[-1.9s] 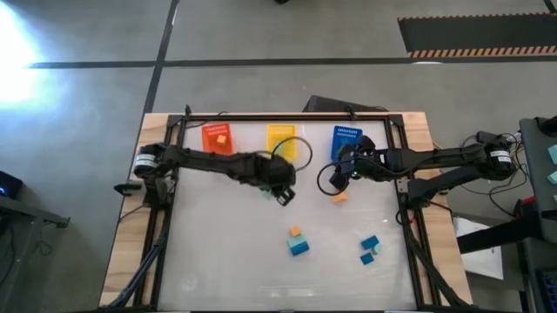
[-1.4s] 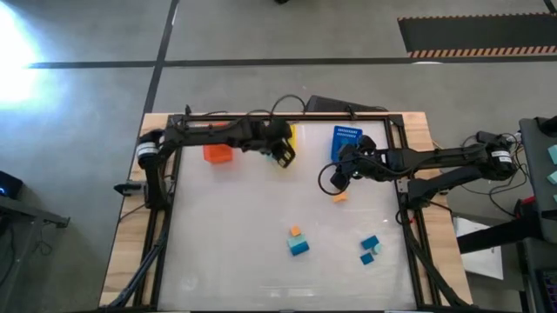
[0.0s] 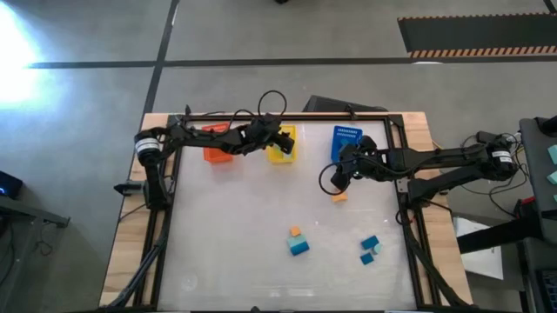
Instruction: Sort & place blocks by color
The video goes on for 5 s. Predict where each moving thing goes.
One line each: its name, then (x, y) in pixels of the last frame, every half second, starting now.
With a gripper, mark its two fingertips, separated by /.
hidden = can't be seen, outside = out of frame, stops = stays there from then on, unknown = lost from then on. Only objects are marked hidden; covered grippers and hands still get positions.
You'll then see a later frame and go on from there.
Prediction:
orange cube: hidden hidden hidden hidden hidden hidden hidden hidden (298, 189) (281, 194) (279, 193)
robot's left gripper: (281, 129)/(288, 133) (291, 147)/(296, 155) (284, 177)/(286, 189) (272, 172)/(274, 184) (269, 170)/(271, 181) (269, 168)/(272, 180) (270, 168)/(272, 179) (270, 169)/(272, 180) (268, 177)/(270, 188) (271, 184)/(272, 195) (276, 191)/(276, 208)
robot's right gripper: (334, 163)/(341, 154) (334, 164)/(341, 155) (333, 180)/(340, 174) (332, 188)/(339, 183) (337, 185)/(346, 180) (335, 189)/(345, 183) (335, 188)/(339, 185) (328, 187)/(332, 183) (294, 193)/(295, 187) (281, 198)/(281, 191) (281, 196)/(281, 189)

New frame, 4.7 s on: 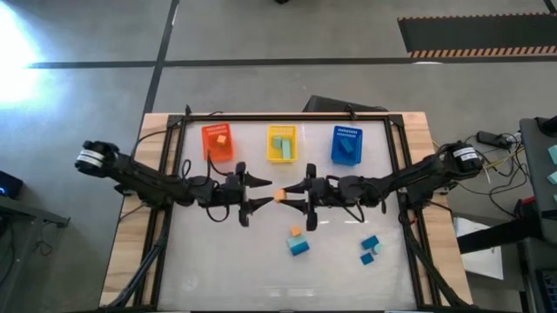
orange cube: (279, 195) (279, 192) (279, 193) (279, 194) (279, 194) (280, 194) (280, 195) (282, 205) (290, 216) (301, 215) (301, 215)
robot's left gripper: (273, 183)/(274, 197) (278, 190)/(277, 208) (284, 188)/(285, 203) (284, 191)/(284, 201) (284, 190)/(284, 200) (284, 192)/(284, 202) (284, 193)/(284, 202) (284, 193)/(284, 203) (284, 193)/(284, 203) (280, 200)/(283, 209) (300, 206)/(301, 215)
robot's right gripper: (281, 197)/(281, 190) (281, 196)/(281, 189) (281, 196)/(281, 189) (281, 198)/(281, 188) (280, 198)/(281, 188) (281, 200)/(281, 190) (282, 199)/(282, 190) (282, 202)/(283, 187) (287, 204)/(288, 187) (314, 205)/(317, 193) (317, 210)/(320, 198)

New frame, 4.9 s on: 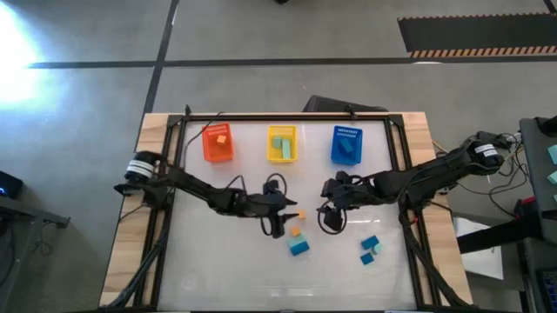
orange cube: (301, 215) (301, 215) (301, 215) (301, 214) (296, 209) (290, 203) (286, 199) hidden hidden hidden hidden
robot's left gripper: (297, 204)/(298, 214) (300, 211)/(302, 221) (301, 203)/(304, 220) (300, 205)/(304, 220) (299, 206)/(301, 216) (299, 205)/(300, 211) (267, 179)/(269, 186) (215, 136)/(219, 142) (208, 136)/(211, 142) stops

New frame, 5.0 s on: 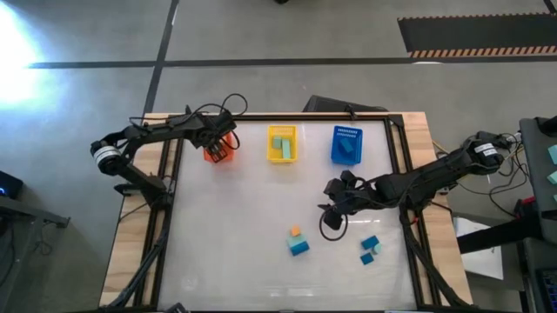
orange cube: (295, 231) (295, 231) (295, 231) (295, 231) (295, 231) hidden hidden hidden (281, 223) (278, 215) (277, 204)
robot's left gripper: (207, 135)/(212, 144) (214, 136)/(220, 145) (249, 157)/(255, 167) (261, 171)/(265, 182) (261, 171)/(265, 182) (261, 171)/(265, 182) (261, 171)/(265, 182) (261, 171)/(265, 182) (263, 176)/(267, 188) (263, 196)/(265, 209) (269, 196)/(271, 210)
robot's right gripper: (319, 206)/(323, 194) (316, 217)/(318, 204) (304, 227)/(305, 213) (301, 237)/(299, 223) (297, 237)/(295, 224) (295, 240)/(292, 226) (293, 235)/(290, 222) (293, 233)/(291, 225) (290, 229)/(289, 223) (280, 218)/(279, 211) (280, 202)/(280, 195)

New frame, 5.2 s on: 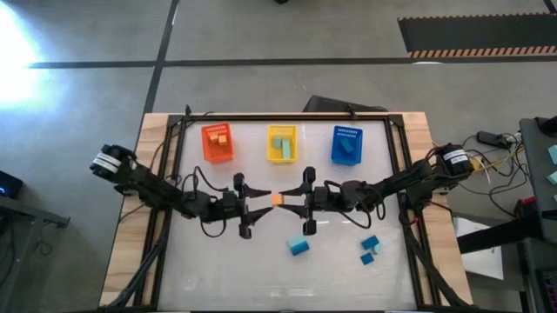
orange cube: (277, 200) (277, 202) (276, 199) (267, 183) hidden hidden hidden (213, 145) stops
robot's left gripper: (271, 193)/(273, 207) (280, 198)/(282, 210) (280, 200)/(282, 208) (256, 168)/(262, 173) (213, 145)/(219, 146) (207, 146)/(216, 149) (216, 146)/(225, 150) (250, 179)/(254, 190) (254, 188)/(258, 198) stops
robot's right gripper: (280, 202)/(280, 195) (280, 204)/(280, 197) (280, 207)/(280, 193) (289, 184)/(295, 168) (295, 183)/(301, 170) (293, 183)/(299, 171) (294, 184)/(301, 173) (305, 208)/(308, 196) (298, 239)/(296, 227) (292, 242)/(290, 234) (290, 234)/(289, 232)

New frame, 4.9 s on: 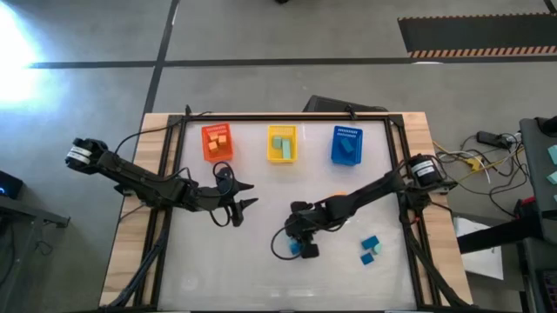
long mint green block: (297, 241) (293, 230) (292, 229) (292, 228) hidden (282, 143) hidden hidden hidden (279, 153) (279, 153)
robot's left gripper: (254, 188)/(258, 198) (254, 186)/(257, 197) (253, 186)/(257, 197) (253, 185)/(257, 195) (248, 167)/(255, 178) (238, 148)/(246, 159) stops
robot's right gripper: (291, 238)/(290, 235) (288, 225)/(288, 223) (295, 234)/(293, 222) (286, 229)/(285, 219) (282, 211)/(281, 205) (278, 159)/(278, 153) (276, 146)/(277, 141) (275, 153)/(276, 145) (274, 151)/(277, 141) (275, 193)/(275, 183) (287, 226)/(288, 211)

